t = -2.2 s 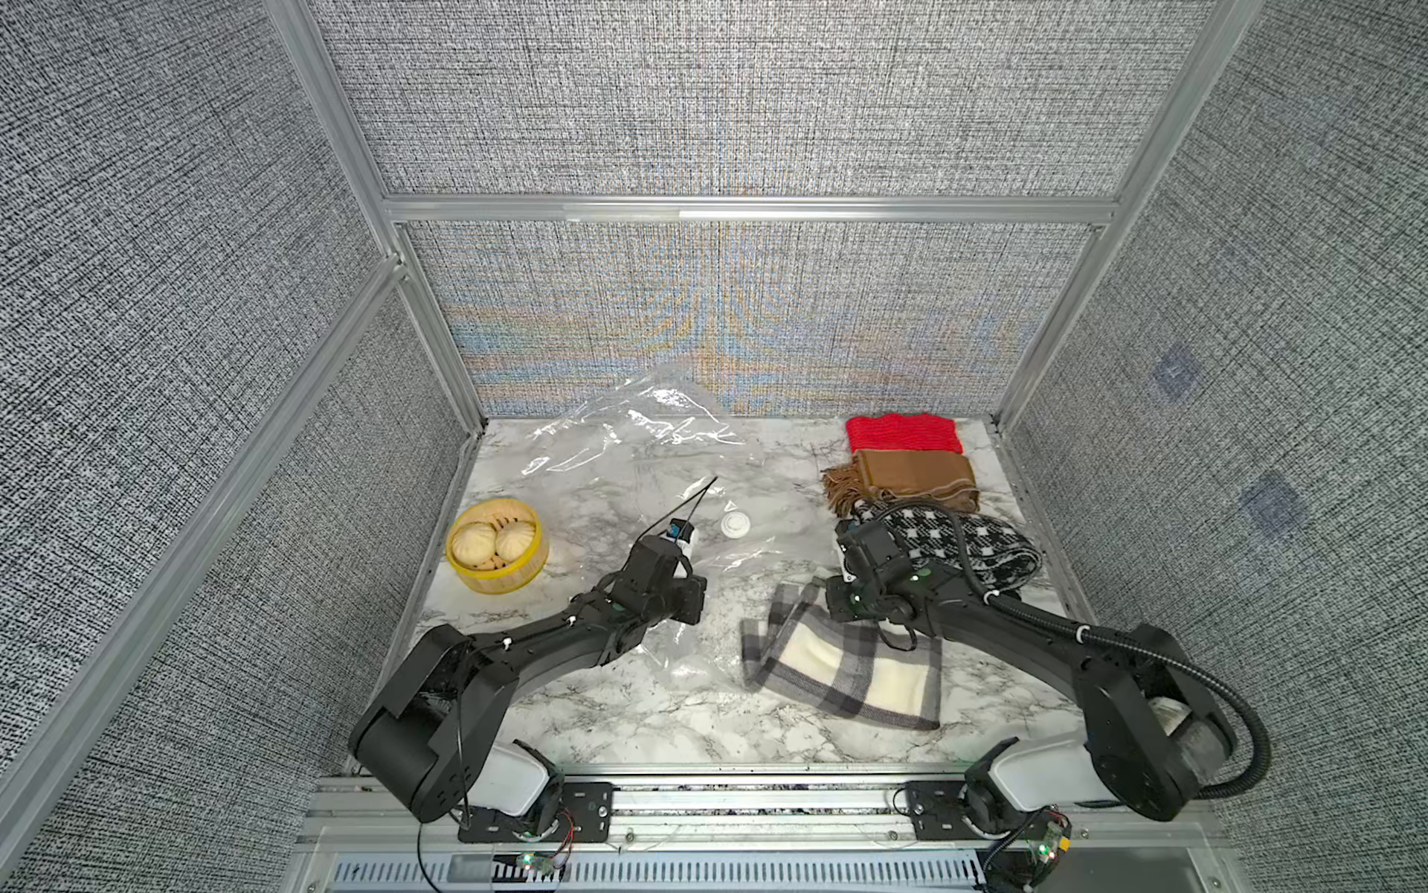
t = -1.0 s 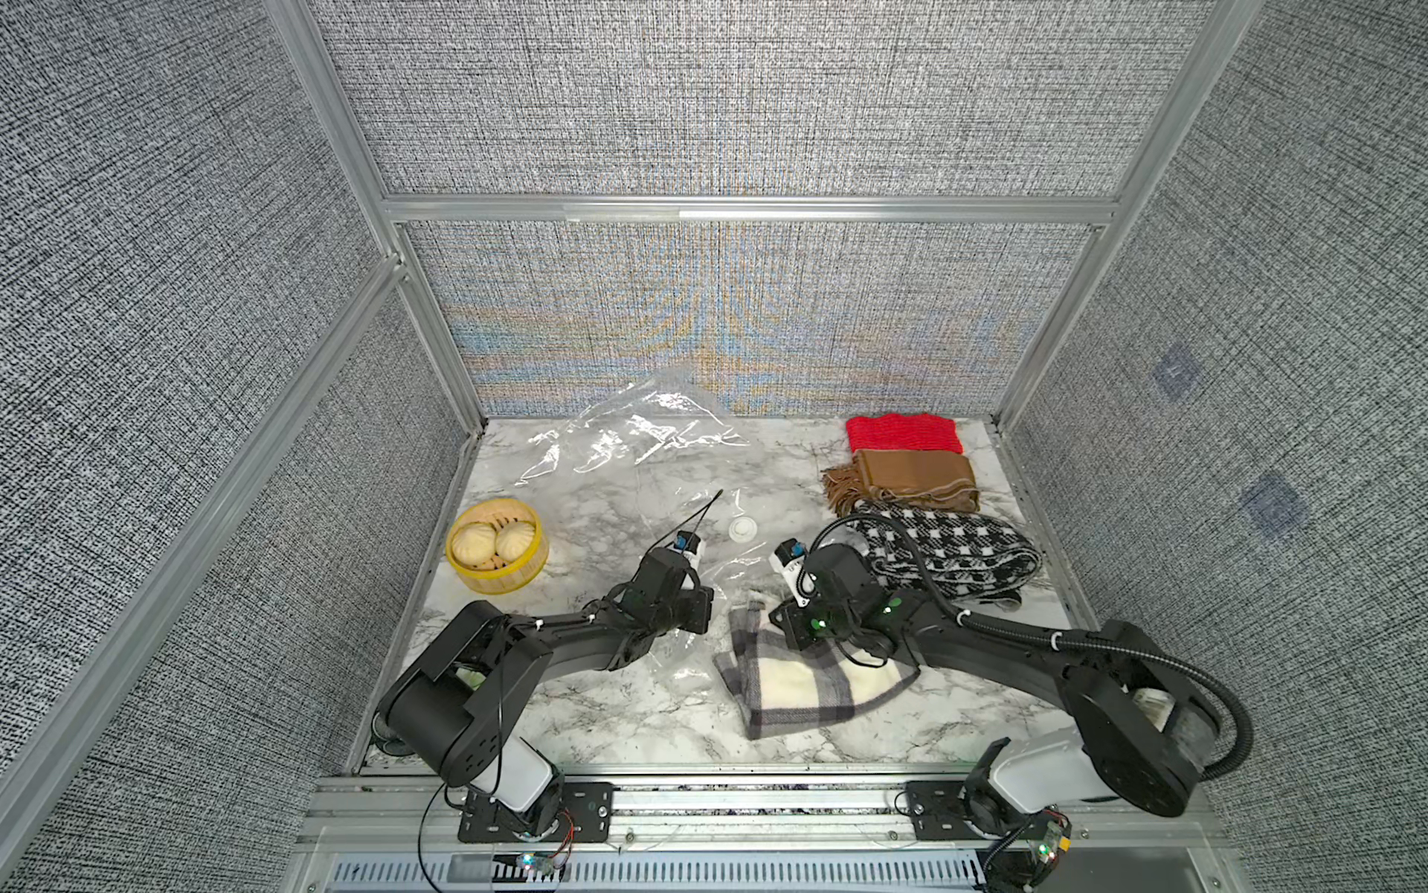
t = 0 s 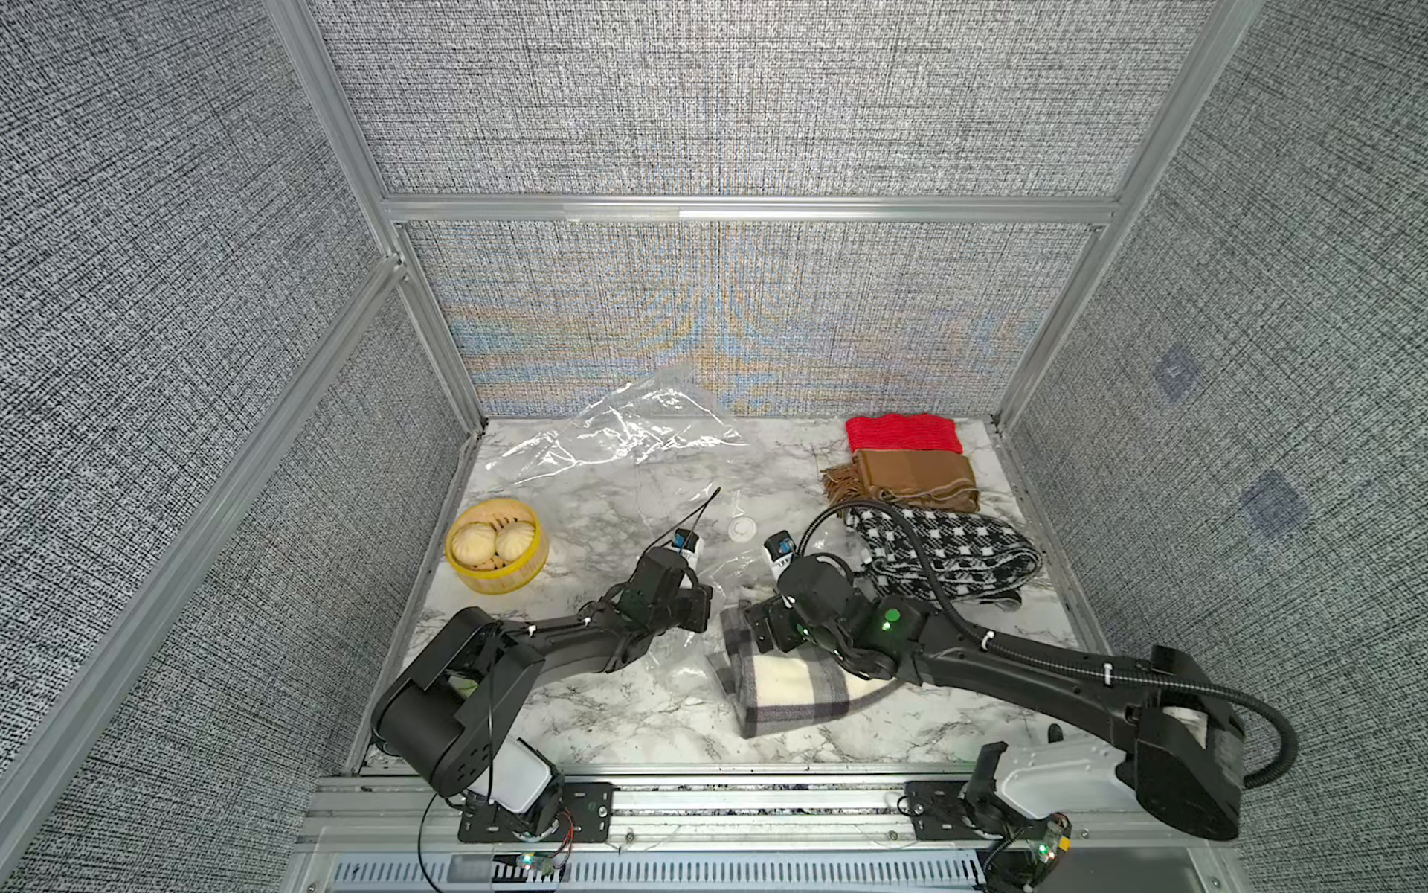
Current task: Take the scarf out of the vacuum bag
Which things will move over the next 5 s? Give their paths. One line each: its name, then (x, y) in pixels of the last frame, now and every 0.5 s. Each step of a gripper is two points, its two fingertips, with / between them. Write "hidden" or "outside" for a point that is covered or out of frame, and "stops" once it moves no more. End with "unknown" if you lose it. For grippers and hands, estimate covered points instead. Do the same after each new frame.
grey and cream plaid scarf: (806, 668) (809, 655) (812, 649) (814, 647) (879, 665) (926, 674) (943, 667) stops
robot's left gripper: (708, 594)/(709, 594) (701, 607)/(702, 607) (699, 609)/(700, 609) (700, 610)/(701, 610) (699, 589)/(700, 589) (687, 587)/(688, 587) (671, 564)/(672, 564) (671, 557)/(672, 557) (677, 568)/(678, 569) (679, 573)/(680, 573) (680, 579)/(682, 579)
robot's right gripper: (746, 613)/(796, 586) (722, 664)/(772, 632) (714, 677)/(761, 650) (749, 651)/(757, 647) (813, 665)/(817, 663) (854, 663)/(859, 662) (876, 653)/(881, 653) (873, 643)/(878, 643) (831, 643)/(875, 643) (838, 664)/(880, 661) (848, 671)/(876, 667)

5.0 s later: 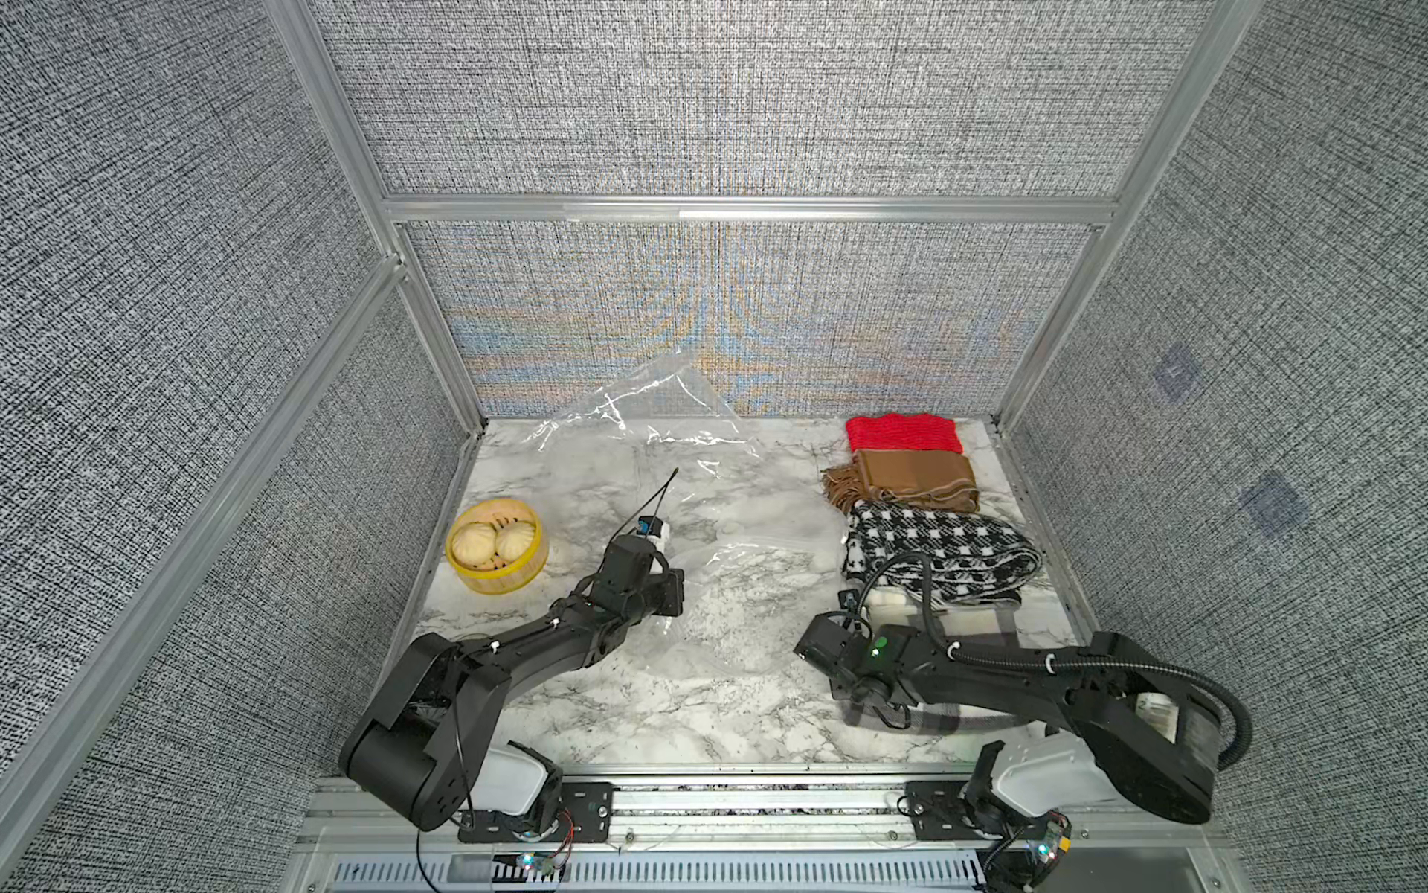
robot's left gripper: (680, 579)/(682, 579) (681, 578)/(682, 579) (683, 576)/(684, 576) (690, 558)/(691, 558) (699, 576)/(730, 587) (734, 623)/(761, 637) (730, 626)/(764, 643) (734, 590)/(769, 606) (748, 603)/(777, 616) (740, 610)/(777, 630) (726, 586)/(765, 608)
robot's right gripper: (848, 671)/(876, 667) (860, 659)/(889, 658) (836, 632)/(874, 630) (805, 556)/(823, 556) (786, 556)/(804, 553) (784, 570)/(802, 568) (789, 580)/(805, 581) (781, 560)/(794, 561) (775, 534)/(788, 535) (787, 537)/(801, 539) (791, 514)/(816, 517)

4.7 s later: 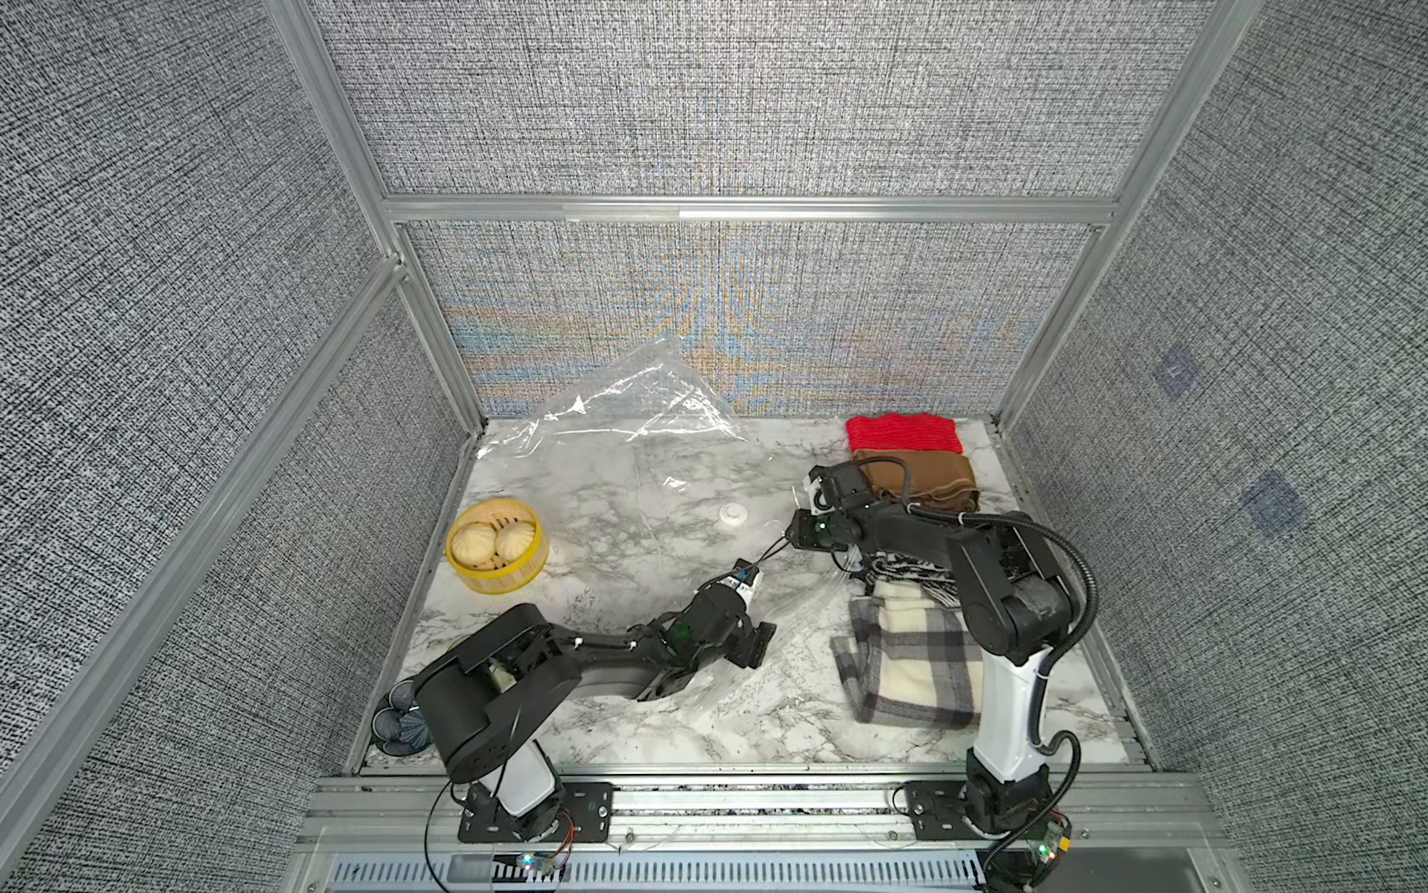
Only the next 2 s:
robot's left gripper: (735, 607)/(773, 628) (696, 555)/(753, 581) (551, 513)/(615, 515) (545, 551)/(599, 555) (525, 529)/(583, 525)
robot's right gripper: (788, 534)/(802, 536) (789, 495)/(832, 498) (902, 478)/(948, 490) (915, 534)/(970, 535) (900, 541)/(952, 543)

